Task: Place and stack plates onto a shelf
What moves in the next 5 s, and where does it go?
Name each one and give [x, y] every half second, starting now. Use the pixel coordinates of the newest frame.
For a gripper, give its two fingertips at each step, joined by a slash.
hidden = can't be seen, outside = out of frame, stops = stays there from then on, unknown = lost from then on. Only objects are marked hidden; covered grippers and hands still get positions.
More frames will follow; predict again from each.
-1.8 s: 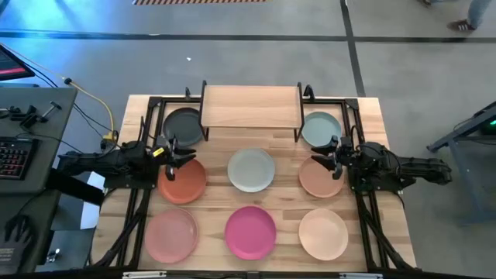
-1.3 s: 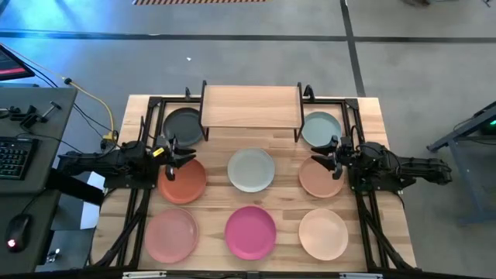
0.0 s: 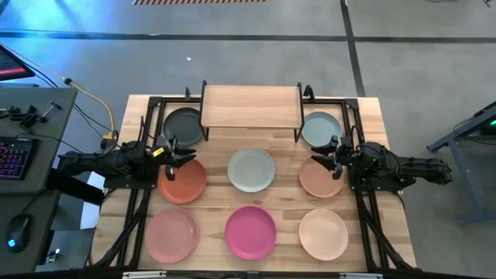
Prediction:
robot's left gripper: [196, 152]/[196, 156] [195, 150]/[195, 154] [195, 148]/[194, 151] [184, 137]/[184, 140] [181, 131]/[180, 134] [182, 133]/[181, 136] [183, 133]/[182, 136] [186, 135]/[186, 137] [190, 140]/[190, 143] stops
robot's right gripper: [311, 156]/[311, 149] [311, 154]/[311, 147] [312, 151]/[311, 147] [319, 140]/[317, 136] [337, 123]/[336, 117] [329, 114]/[329, 107] [301, 119]/[304, 115] [281, 133]/[285, 132] [270, 153]/[275, 153] [267, 162]/[273, 161] [268, 164]/[274, 163]

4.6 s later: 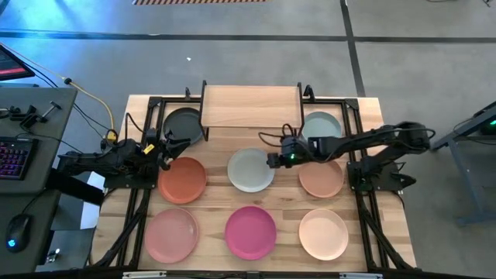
light grey plate: [251, 170] [251, 170] [251, 170] [251, 170] [251, 169] [250, 169] [249, 168] [250, 159] [257, 136] [266, 114] [275, 101]
robot's right gripper: [267, 163]/[273, 162] [268, 165]/[275, 163] [268, 165]/[274, 163] [269, 165]/[274, 164] [271, 165]/[271, 165] [271, 166]/[271, 166] [269, 162]/[269, 162] [269, 155]/[269, 155] [279, 133]/[279, 133] [289, 113]/[289, 113] [300, 97]/[300, 97]

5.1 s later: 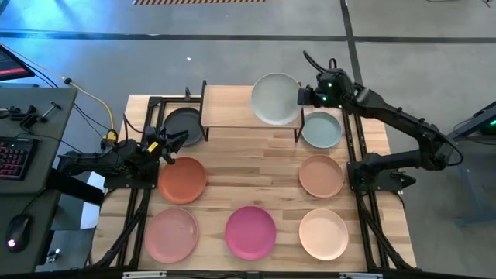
robot's right gripper: [299, 96]/[299, 96] [293, 101]/[293, 101] [294, 99]/[294, 99] [295, 97]/[295, 97] [294, 97]/[296, 97] [300, 88]/[302, 88] [320, 99]/[323, 98] [323, 123]/[329, 120] [317, 141]/[323, 138] [315, 160]/[322, 157] [301, 180]/[308, 175]

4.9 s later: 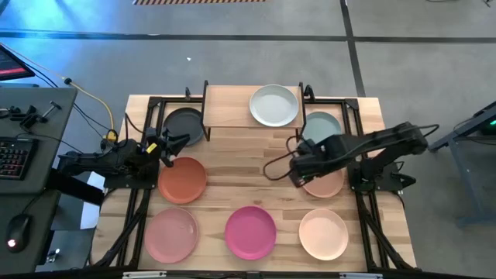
salmon pink plate: [321, 176] [321, 176] [321, 176] [321, 176] [321, 176] [322, 177] [323, 179] [318, 178] [315, 174] [315, 171] [316, 166]
robot's right gripper: [305, 174]/[312, 170] [300, 187]/[307, 183] [300, 190]/[305, 185] [302, 190]/[308, 186] [301, 191]/[306, 188] [304, 189]/[304, 189] [305, 188]/[305, 188] [302, 184]/[302, 184] [302, 180]/[302, 180] [302, 176]/[302, 176] [306, 172]/[306, 172]

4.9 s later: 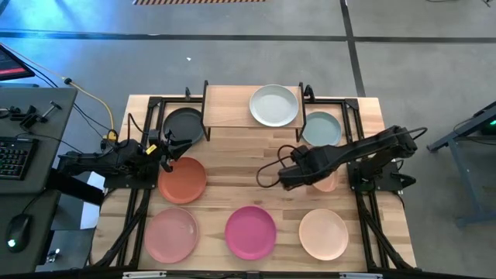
salmon pink plate: [316, 169] [314, 156] [311, 138] [305, 111] [295, 90] [282, 84] [276, 96] [275, 100] stops
robot's left gripper: [191, 141]/[191, 144] [191, 141]/[191, 144] [191, 141]/[191, 144] [191, 141]/[191, 144] [187, 131]/[188, 133] stops
robot's right gripper: [305, 173]/[305, 173] [299, 163]/[299, 163] [295, 145]/[295, 145] [293, 117]/[293, 117] [285, 95]/[285, 95] [277, 101]/[277, 101] [278, 113]/[278, 113] [280, 118]/[280, 118] [281, 117]/[281, 116] [283, 116]/[282, 111] [284, 113]/[284, 107]

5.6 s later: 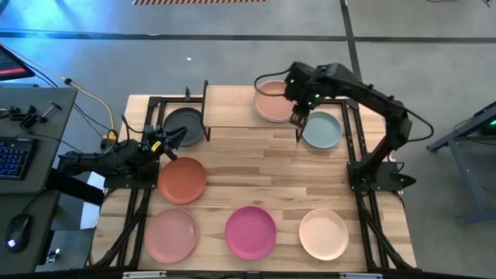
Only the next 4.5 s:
robot's left gripper: [186, 128]/[187, 130] [186, 128]/[187, 130] [188, 132]/[189, 134] [190, 142]/[189, 146] [193, 146]/[193, 150] [196, 148]/[196, 152] stops
robot's right gripper: [296, 113]/[298, 108] [307, 125]/[310, 121] [300, 153]/[303, 149] [280, 169]/[283, 165] [266, 188]/[268, 183] [260, 202]/[261, 196] [261, 210]/[261, 204] [260, 214]/[260, 208] [260, 214]/[261, 209] [261, 210]/[261, 210]

